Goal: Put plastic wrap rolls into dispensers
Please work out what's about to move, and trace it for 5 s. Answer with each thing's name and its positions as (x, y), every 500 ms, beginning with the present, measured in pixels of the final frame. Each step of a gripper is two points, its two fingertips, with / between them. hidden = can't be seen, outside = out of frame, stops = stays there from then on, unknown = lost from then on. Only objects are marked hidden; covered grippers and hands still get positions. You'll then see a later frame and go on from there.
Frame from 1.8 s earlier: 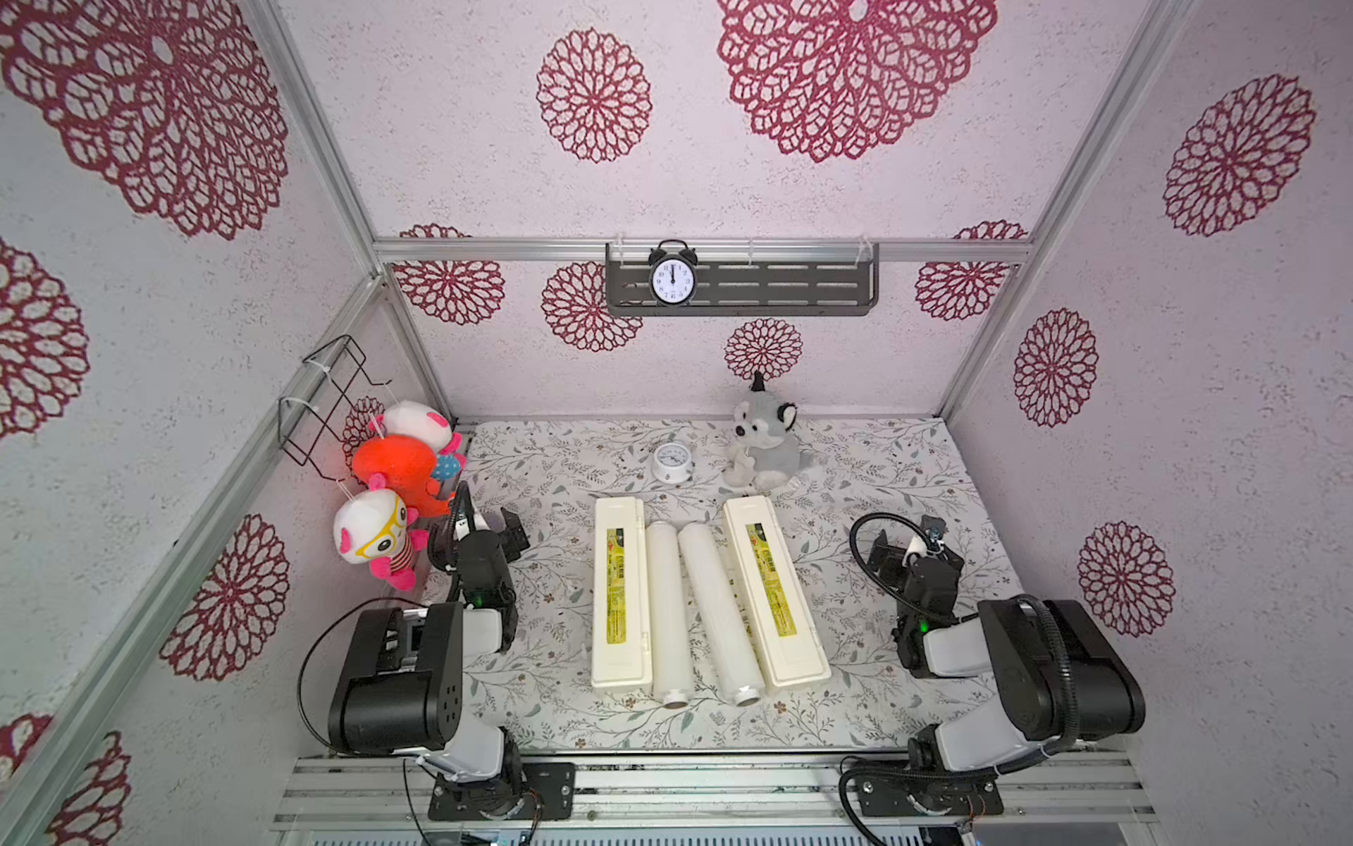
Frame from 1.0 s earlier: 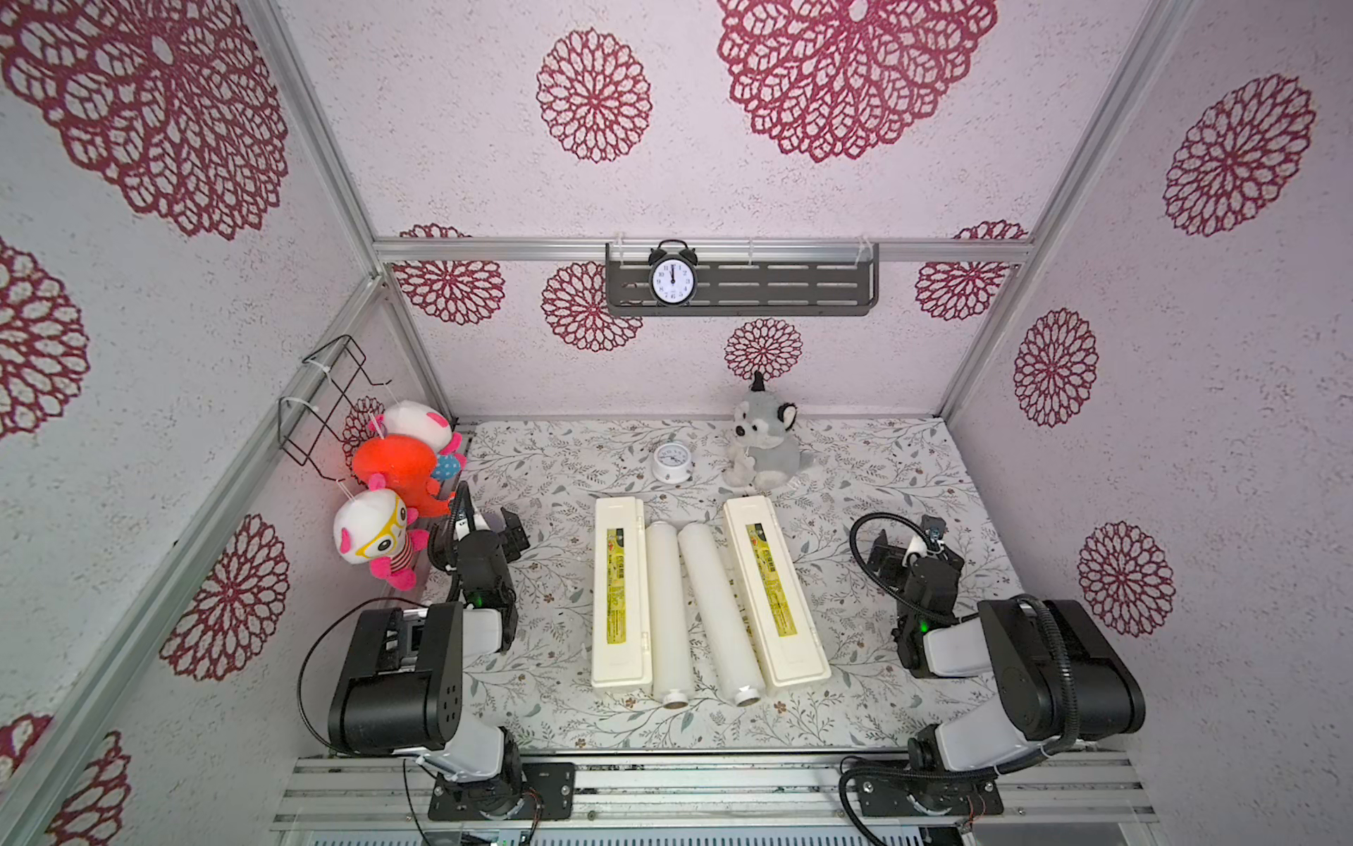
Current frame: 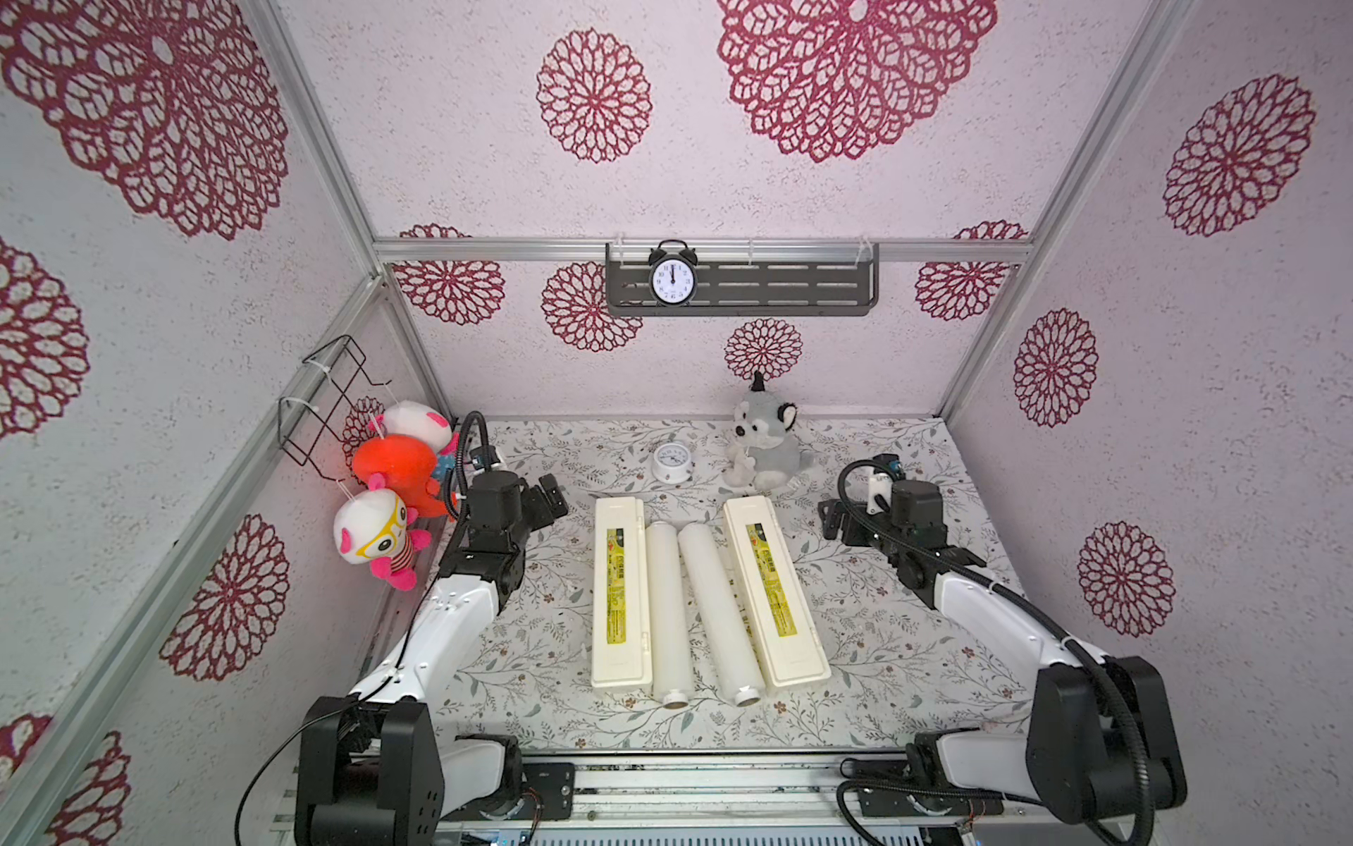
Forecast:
cream dispenser lid with yellow label: (774, 588) (774, 589) (774, 590) (779, 592) (810, 596) (831, 586) (829, 576) stops
cream dispenser base tray: (774, 592) (774, 593) (774, 595) (777, 596) (798, 599) (805, 587) (798, 577) (791, 576) stops
robot's left gripper: (501, 499)/(551, 479) (538, 523)/(581, 500) (542, 527)/(584, 504) (548, 533)/(589, 510) (559, 528)/(600, 507) (668, 481)/(701, 470) (743, 486)/(765, 478) (771, 481)/(779, 477) stops
robot's right gripper: (819, 507)/(867, 510) (748, 523)/(791, 521) (733, 539)/(778, 533) (734, 549)/(782, 539) (751, 552)/(793, 547) (797, 521)/(824, 533) (800, 515)/(812, 525) (793, 511)/(799, 518) (787, 515)/(792, 523) (785, 512)/(788, 518) (782, 515)/(783, 517)

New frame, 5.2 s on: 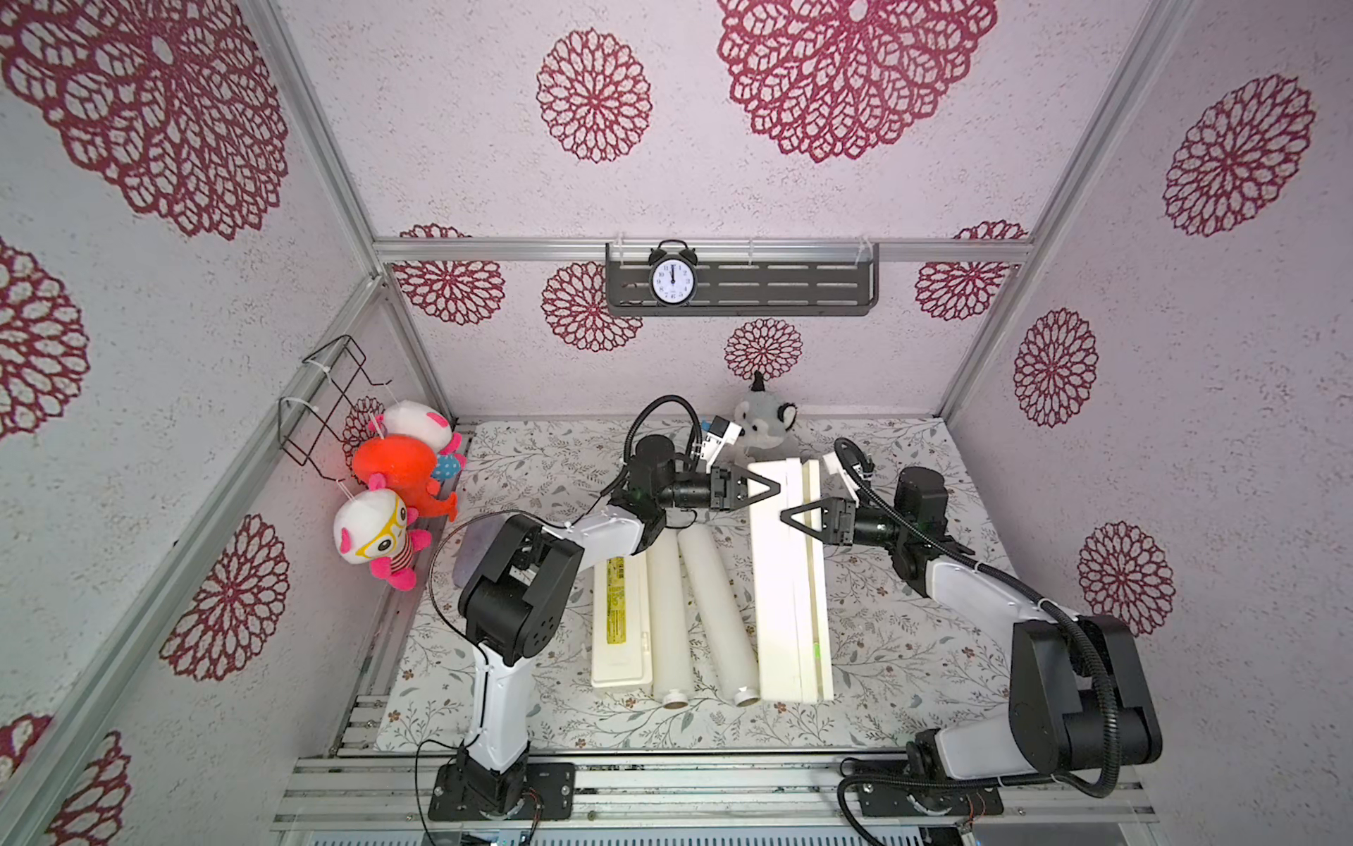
cream dispenser lid with yellow label: (820, 575) (824, 565) (838, 555) (868, 586) (875, 603) stops
cream dispenser base tray: (784, 580) (767, 572) (757, 558) (759, 556) (761, 554) (762, 554) (768, 551) (774, 556) (776, 558) (778, 560) (797, 575)
robot's left gripper: (769, 490)/(777, 487) (744, 478)/(750, 473) (732, 478)/(743, 471) (727, 478)/(744, 469) (726, 479)/(744, 469) (726, 475)/(745, 465) (741, 477)/(761, 466) (754, 477)/(769, 468) (758, 477)/(771, 466) (753, 471)/(764, 458) (708, 450)/(726, 433)
robot's right gripper: (783, 515)/(784, 518) (813, 497)/(808, 505) (822, 477)/(835, 492) (851, 530)/(891, 546) (848, 551)/(898, 557) (854, 516)/(902, 523) (787, 505)/(812, 508) (761, 511)/(770, 514) (753, 510)/(754, 512) (752, 509)/(752, 510) (772, 528)/(773, 529)

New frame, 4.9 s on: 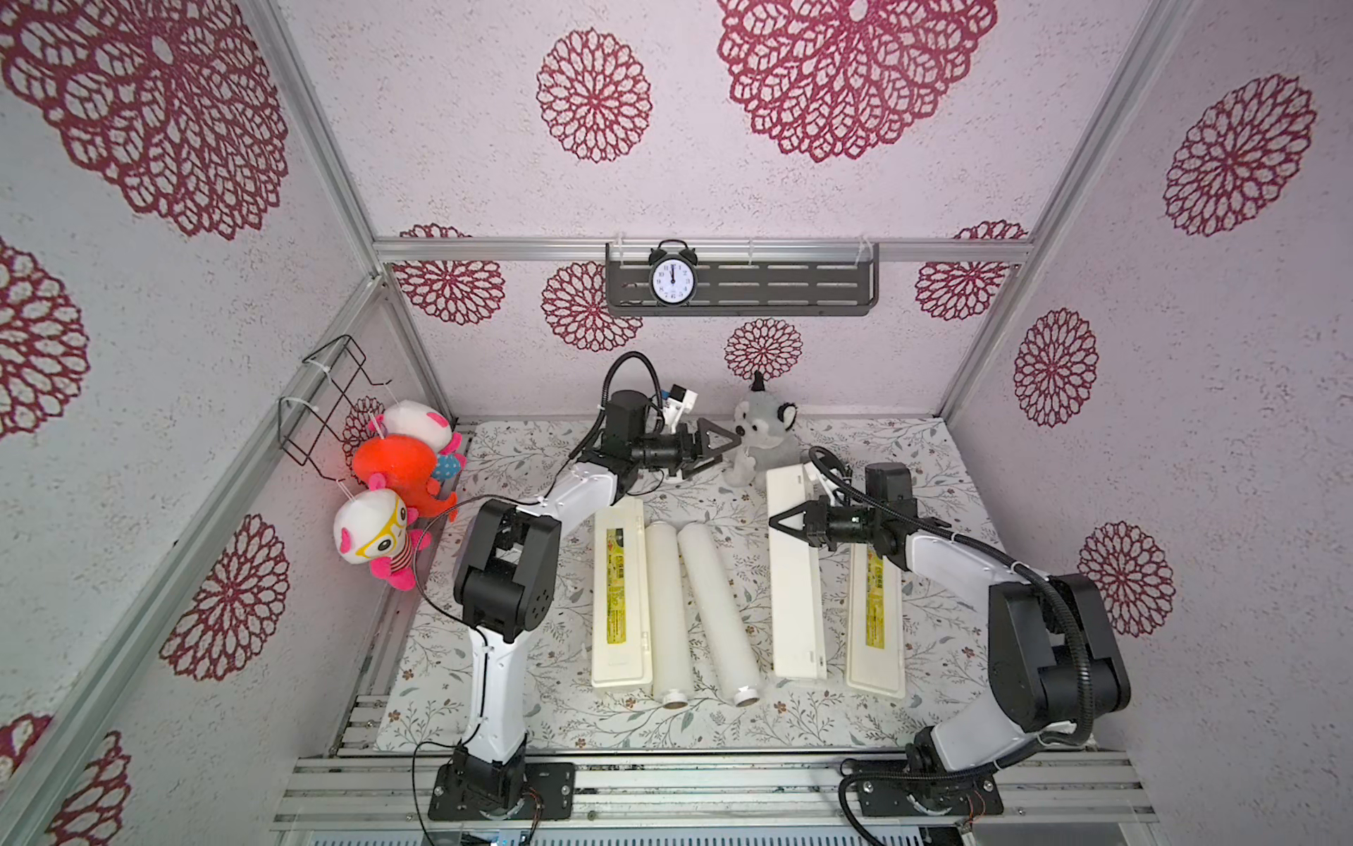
white plastic wrap roll: (717, 611) (717, 611) (717, 611) (717, 611) (717, 611) (718, 611) (720, 611) (715, 611) (710, 584) (715, 575) (748, 550)
robot's left gripper: (720, 456)/(738, 439) (681, 468)/(708, 446) (672, 490)/(705, 469) (685, 521)/(729, 505) (676, 569)/(725, 550) (692, 599)/(740, 582) (701, 606)/(737, 595) (692, 599)/(729, 596) (691, 568)/(728, 563) (694, 559)/(732, 553) (733, 534)/(771, 528)
robot's right gripper: (769, 523)/(770, 523) (775, 544)/(777, 544) (759, 547)/(779, 548) (782, 527)/(807, 531) (816, 549)/(845, 556) (816, 552)/(843, 560) (816, 558)/(842, 565) (816, 560)/(843, 566) (798, 572)/(820, 573) (785, 567)/(807, 567) (821, 541)/(846, 545)

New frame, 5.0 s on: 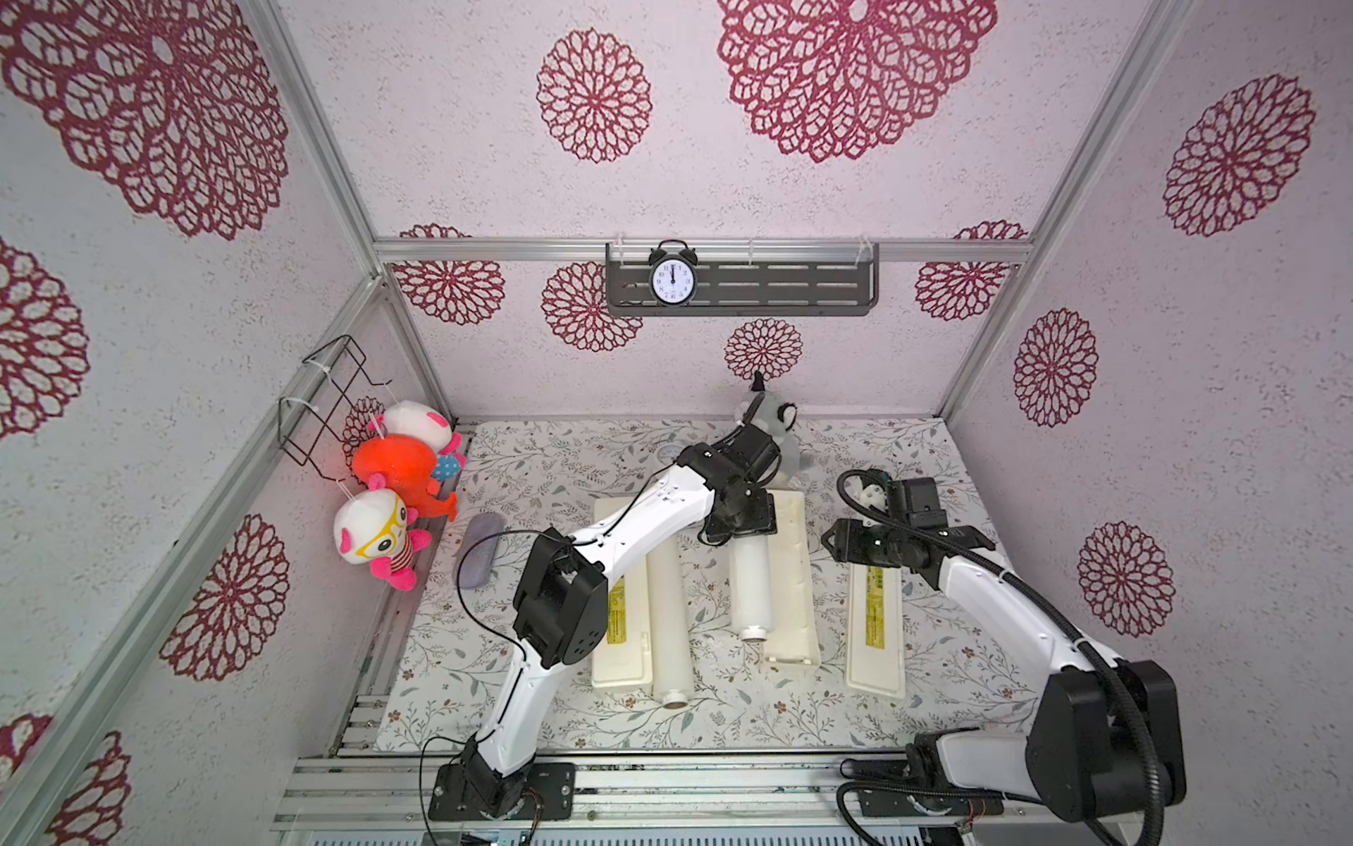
cream dispenser lid with yellow label: (875, 603) (875, 603) (875, 603) (875, 603) (875, 603) (875, 603) (875, 605) (874, 602) (868, 585) (831, 566) (789, 566)
white plastic wrap roll: (748, 550) (784, 567) (783, 574) stops
robot's left gripper: (733, 534)/(771, 528) (768, 546)/(806, 540) (766, 561)/(804, 557) (760, 569)/(798, 565) (759, 560)/(805, 552) (745, 525)/(789, 513) (722, 524)/(762, 512) (716, 523)/(754, 509) (715, 524)/(751, 509) (707, 519)/(741, 502) (716, 508)/(749, 490)
robot's right gripper: (821, 541)/(846, 545) (835, 552)/(861, 557) (835, 552)/(861, 557) (834, 551)/(860, 556) (834, 553)/(868, 560) (849, 562)/(901, 575) (856, 580)/(908, 595) (848, 587)/(898, 602) (843, 582)/(889, 593) (804, 548)/(850, 553) (759, 555)/(803, 560)

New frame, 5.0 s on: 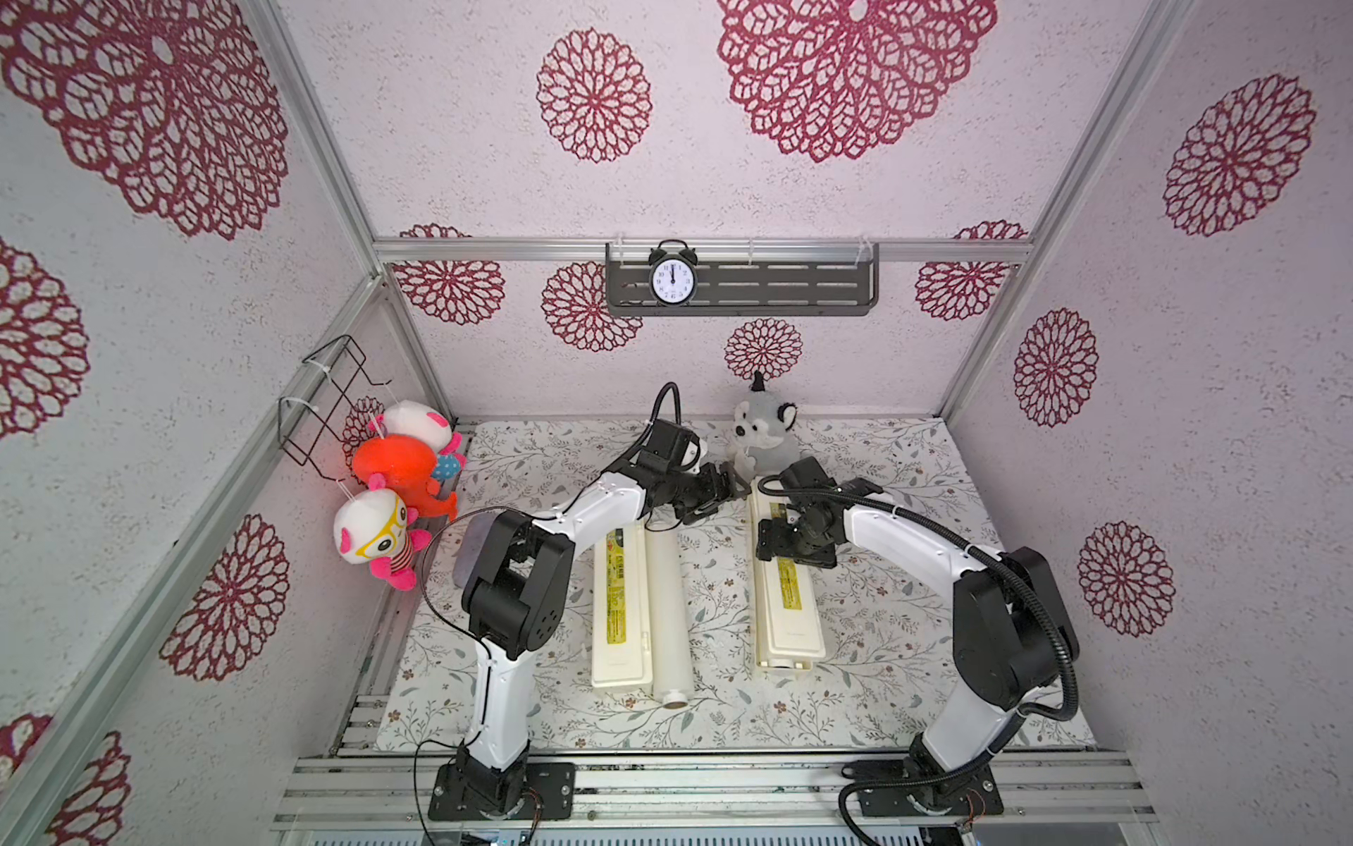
robot's left gripper: (717, 507)/(749, 489) (725, 513)/(755, 494) (738, 531)/(767, 511) (744, 532)/(773, 513) (742, 538)/(771, 519) (742, 546)/(769, 528) stops

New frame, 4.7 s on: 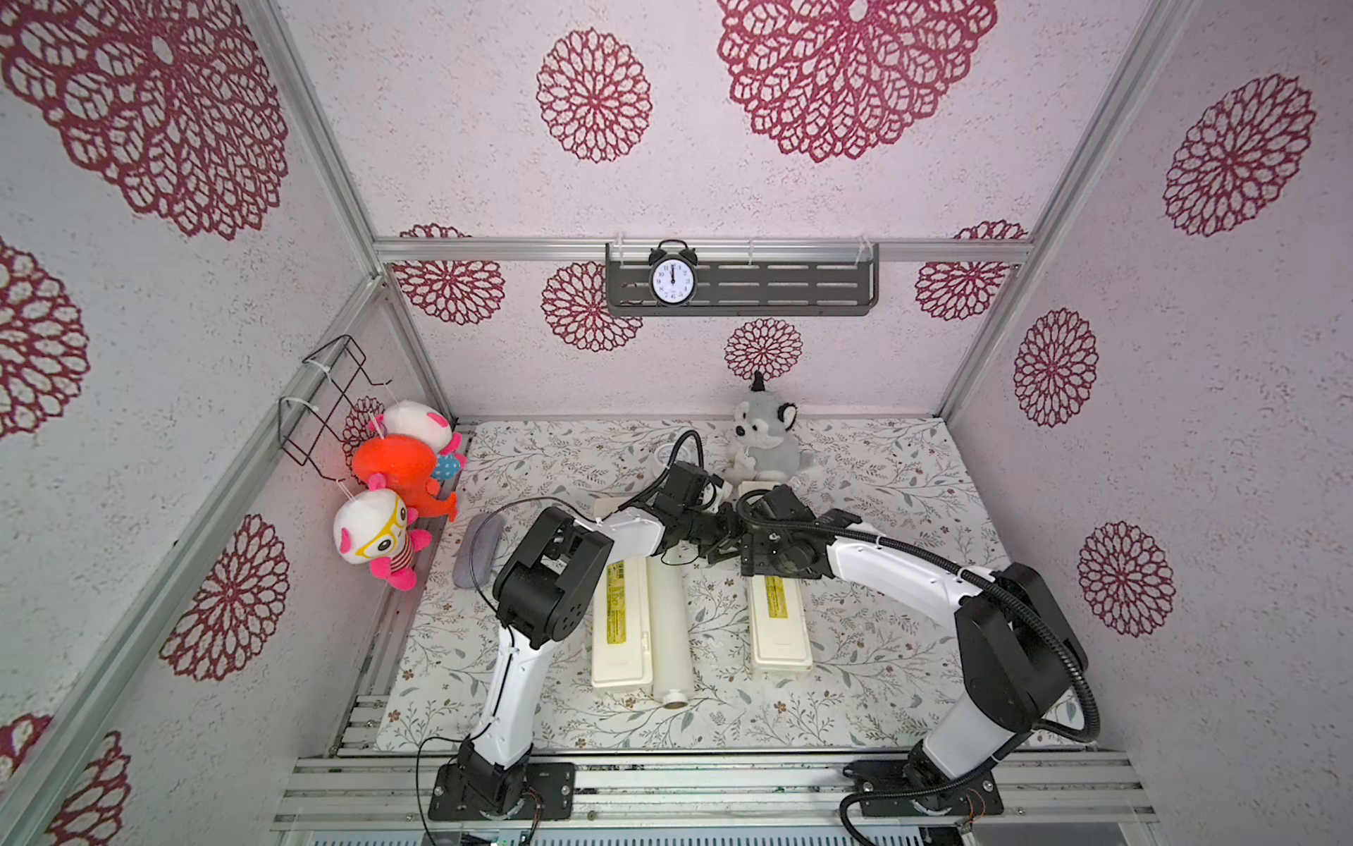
robot's left gripper: (747, 550)/(773, 531) (750, 549)/(777, 528) (753, 552)/(778, 532) (753, 554)/(776, 537) (753, 555)/(777, 535) (755, 556)/(781, 532) (748, 553)/(777, 529) (740, 584)/(766, 564) (756, 594)/(778, 577) (757, 597)/(779, 581) (757, 605)/(779, 592)
robot's right gripper: (747, 560)/(793, 563) (751, 558)/(797, 560) (754, 563)/(800, 565) (753, 562)/(806, 565) (777, 575)/(830, 582) (768, 610)/(814, 621) (777, 608)/(819, 621) (778, 608)/(817, 622) (774, 613)/(809, 628) stops

